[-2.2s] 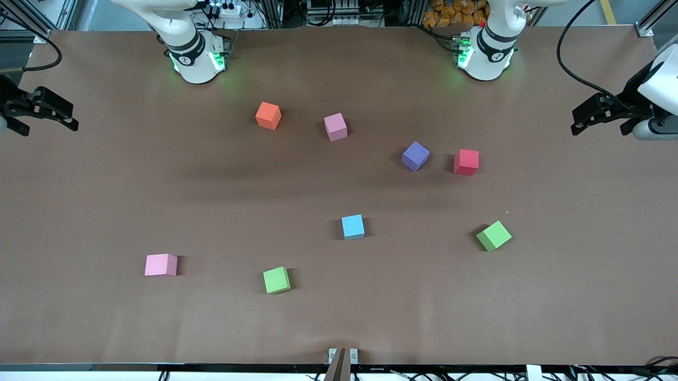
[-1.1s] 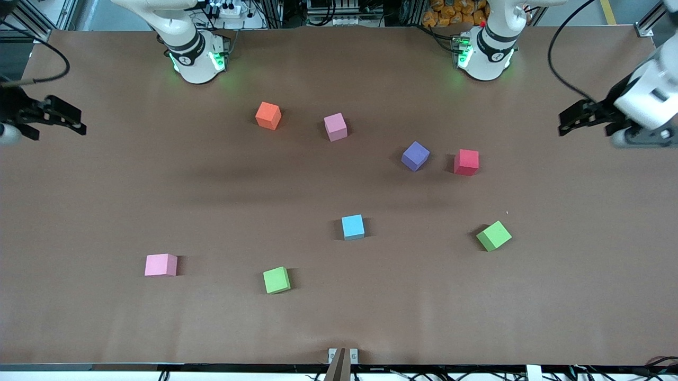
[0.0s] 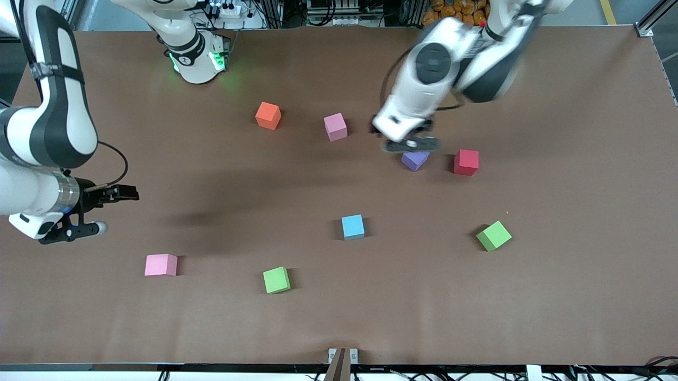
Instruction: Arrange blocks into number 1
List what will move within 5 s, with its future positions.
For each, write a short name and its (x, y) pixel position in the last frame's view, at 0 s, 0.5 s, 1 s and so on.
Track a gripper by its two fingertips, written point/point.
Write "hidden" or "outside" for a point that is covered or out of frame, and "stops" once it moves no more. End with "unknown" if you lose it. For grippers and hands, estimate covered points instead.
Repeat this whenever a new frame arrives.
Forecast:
pink block: (336, 127) hidden hidden hidden hidden (335, 105) (335, 102) (334, 100) (334, 99) hidden hidden
robot's left gripper: (382, 135)/(414, 134) (338, 129)/(365, 126) (323, 131)/(349, 126) (322, 130)/(347, 124) (327, 128)/(343, 125) (325, 106)/(340, 104) (326, 101)/(341, 100) (325, 99)/(340, 99) (321, 98)/(345, 98) (316, 105)/(342, 103) (332, 115)/(361, 111)
robot's right gripper: (104, 203)/(137, 196) (113, 223)/(145, 216) (119, 228)/(150, 220) (119, 228)/(151, 220) (120, 228)/(151, 220) (128, 240)/(158, 232) (134, 248)/(164, 240) (134, 248)/(164, 240) (131, 248)/(161, 241) (131, 252)/(162, 243) (127, 258)/(157, 248)

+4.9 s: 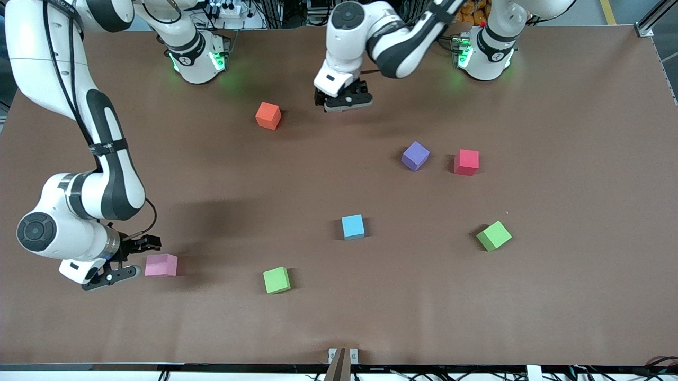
pink block: (161, 266) (161, 266) (161, 266) (161, 266) (161, 266) (160, 266) (159, 266) (157, 261) (153, 248) (154, 231) (163, 213)
robot's left gripper: (325, 110)/(352, 106) (368, 141)/(399, 137) (419, 171)/(452, 168) (435, 181)/(466, 178) (428, 178)/(458, 180) (406, 153)/(432, 165) (398, 144)/(420, 160) (402, 143)/(423, 161) (402, 145)/(422, 162) (403, 152)/(418, 165) (409, 161)/(423, 171)
robot's right gripper: (126, 257)/(157, 248) (129, 262)/(159, 253) (132, 268)/(163, 259) (131, 273)/(162, 263) (138, 275)/(168, 267) (146, 270)/(173, 263) (153, 268)/(172, 264) (152, 262)/(171, 257) (146, 250)/(166, 245) (148, 230)/(167, 225) (156, 214)/(175, 208)

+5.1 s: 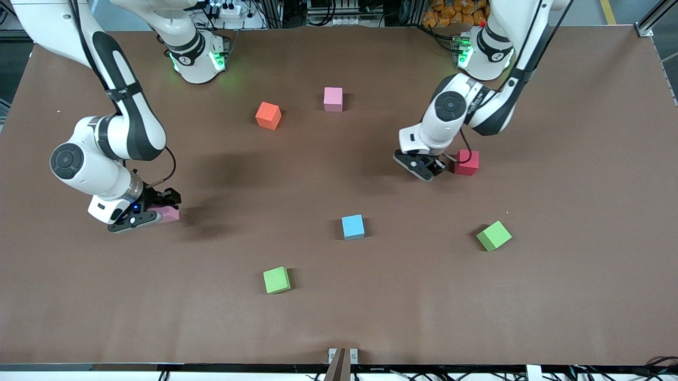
pink block: (164, 212) (169, 210) (175, 207) (180, 202) (184, 196) (188, 190) (188, 190) (203, 186) (207, 180) (212, 176) (217, 175)
purple block: (417, 166) (426, 175) (429, 176) (414, 169) (395, 161) (374, 152) (346, 142) (337, 134) (334, 128) (334, 124) (333, 122)
robot's left gripper: (411, 162)/(425, 173) (418, 172)/(434, 180) (419, 174)/(436, 181) (420, 175)/(438, 182) (414, 173)/(432, 178) (361, 150)/(379, 153) (333, 142)/(350, 143) (327, 137)/(344, 137) (326, 129)/(342, 129) stops
robot's right gripper: (157, 213)/(176, 207) (162, 212)/(181, 205) (166, 209)/(185, 202) (178, 200)/(198, 194) (175, 193)/(195, 186) (179, 192)/(199, 184) (179, 191)/(199, 184) (195, 187)/(215, 179) (198, 181)/(217, 173) (202, 178)/(221, 170) (213, 174)/(232, 167)

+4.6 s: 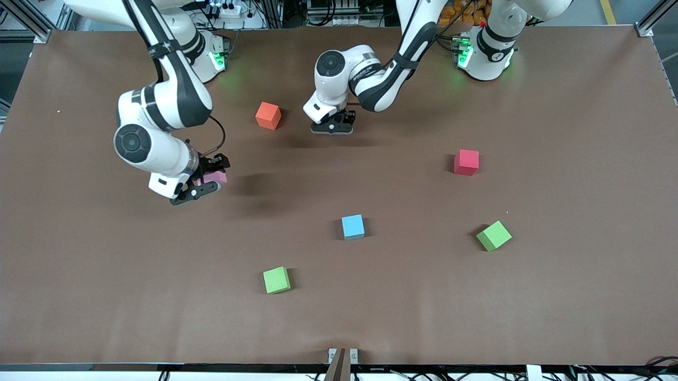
pink block: (213, 176) (218, 174) (221, 174) (226, 172) (241, 168) (278, 162) (319, 154) (333, 147) (336, 141) (332, 135) (332, 134)
robot's left gripper: (325, 127)/(341, 127) (325, 126)/(340, 126) (323, 122)/(339, 122) (323, 120)/(347, 120) (321, 123)/(347, 122) (346, 147)/(375, 145) (418, 195)/(449, 189) (475, 215)/(506, 207) (486, 218)/(516, 210) (479, 219)/(508, 210) (453, 200)/(483, 199)
robot's right gripper: (204, 177)/(223, 170) (213, 174)/(232, 167) (213, 174)/(232, 167) (215, 173)/(234, 166) (231, 168)/(250, 161) (266, 166)/(284, 160) (316, 155)/(333, 151) (325, 151)/(342, 148) (324, 144)/(341, 140) (319, 138)/(336, 135) (321, 136)/(338, 134)

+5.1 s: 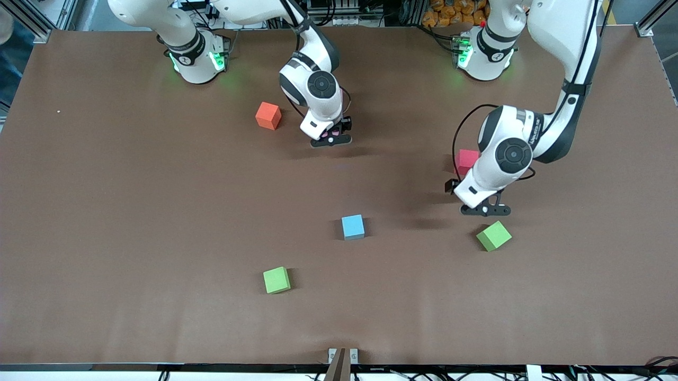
red block: (466, 162) (466, 162) (466, 162) (465, 162) (463, 163) (421, 165) (376, 164) (356, 160) (343, 155) (334, 152) (334, 151)
robot's left gripper: (453, 193)/(482, 193) (457, 175)/(486, 178) (456, 166)/(485, 169) (456, 163)/(483, 166) (456, 164)/(473, 165) (420, 166)/(436, 168) (365, 164)/(381, 167) (336, 163)/(352, 163) (326, 152)/(342, 152) stops
robot's right gripper: (321, 135)/(340, 132) (320, 132)/(346, 129) (273, 158)/(302, 157) (238, 186)/(268, 186) (230, 225)/(260, 222) (245, 259)/(275, 250) (259, 281)/(288, 269) (260, 287)/(288, 276) (259, 287)/(287, 275) (260, 287)/(287, 275) (261, 288)/(279, 281)

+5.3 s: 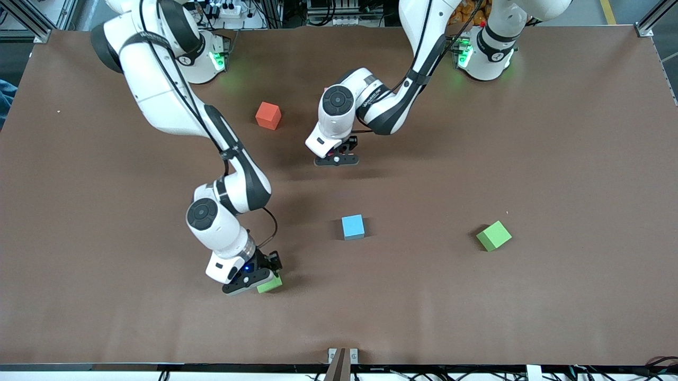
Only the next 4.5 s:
green block: (268, 279) (258, 258) (283, 231) (315, 198) (328, 175) (327, 174) (327, 177) (330, 175) (332, 172) (334, 169)
robot's left gripper: (324, 152)/(340, 151) (319, 154)/(345, 153) (344, 178)/(374, 172) (423, 202)/(456, 195) (486, 198)/(521, 195) (504, 192)/(539, 189) (530, 182)/(566, 177) (544, 171)/(582, 166) (561, 166)/(600, 160) (564, 165)/(604, 159)
robot's right gripper: (258, 282)/(275, 275) (246, 260)/(265, 254) (272, 229)/(290, 226) (309, 195)/(326, 194) (320, 173)/(337, 171) (318, 176)/(335, 174) (319, 177)/(336, 176) (320, 176)/(337, 175) (325, 170)/(341, 169) (326, 169)/(343, 168)

